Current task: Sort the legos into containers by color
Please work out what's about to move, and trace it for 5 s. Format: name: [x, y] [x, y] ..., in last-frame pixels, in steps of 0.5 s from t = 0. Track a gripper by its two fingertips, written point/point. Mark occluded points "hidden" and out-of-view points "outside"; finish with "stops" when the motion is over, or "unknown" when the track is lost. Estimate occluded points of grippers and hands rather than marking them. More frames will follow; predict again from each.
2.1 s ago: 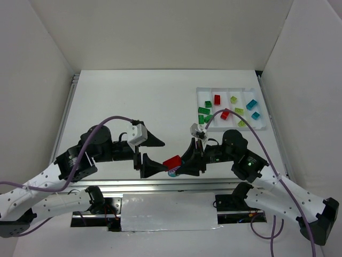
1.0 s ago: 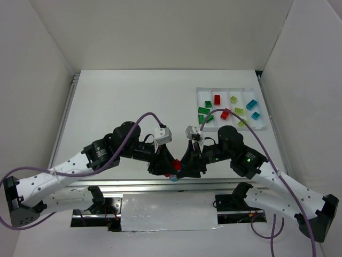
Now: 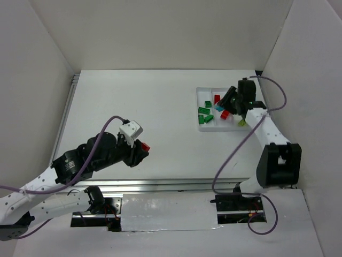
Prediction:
long red lego brick: [143, 148] [141, 153] [141, 154] [142, 154] [142, 155] [143, 154] [143, 152] [149, 155] [153, 155] [151, 155] [149, 156]
rounded teal lego brick: [219, 107] [250, 85] [250, 92] [250, 94] [249, 94] hidden hidden [250, 94] stops
robot's left gripper: [142, 147]/[149, 153] [140, 152]/[146, 157] [140, 153]/[146, 159] [141, 154]/[147, 159] [141, 154]/[147, 160] [141, 154]/[147, 159] [145, 149]/[151, 154] [154, 148]/[154, 155] [157, 149]/[157, 155] [156, 150]/[156, 157] [154, 150]/[154, 156]
robot's right gripper: [219, 103]/[224, 107] [251, 80]/[255, 86] [252, 88]/[256, 93] [249, 92]/[252, 97] [248, 89]/[253, 97] [246, 88]/[252, 97] [206, 90]/[219, 98] [170, 153]/[171, 142] [149, 170]/[148, 157] [145, 166]/[144, 156] [144, 165]/[143, 159]

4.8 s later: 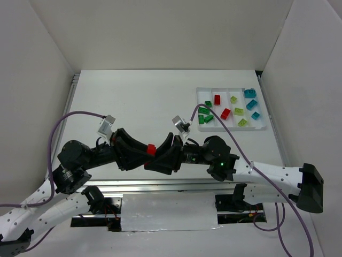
long red lego brick: [150, 155] [149, 156] [164, 138] [195, 119] [218, 111] [223, 105] [223, 102] [222, 106] stops
robot's left gripper: [155, 150]/[155, 156] [150, 145]/[153, 159] [128, 133]/[139, 140] [113, 143]/[131, 147] [117, 144]/[135, 149] [120, 145]/[137, 150] [120, 145]/[138, 151] [121, 145]/[138, 151] [121, 145]/[139, 151] [111, 143]/[131, 145] [88, 140]/[109, 134]
robot's right gripper: [144, 165]/[143, 158] [144, 166]/[144, 160] [149, 152]/[152, 148] [194, 120]/[200, 122] [214, 115]/[219, 119] [221, 98]/[227, 101] [220, 104]/[226, 107] [218, 106]/[224, 109] [216, 107]/[223, 111] [215, 94]/[231, 103] [226, 113]/[246, 119]

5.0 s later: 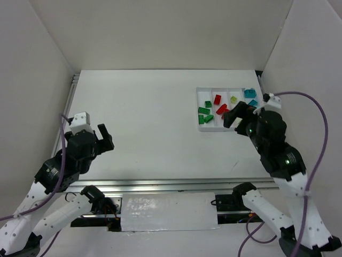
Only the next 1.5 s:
robot's left gripper: [89, 140]/[111, 135] [59, 146]/[81, 138] [52, 154]/[74, 147] [51, 158]/[72, 152]
robot's right gripper: [225, 111]/[244, 118] [243, 131]/[263, 136] [256, 143]/[276, 146] [257, 148]/[277, 150]

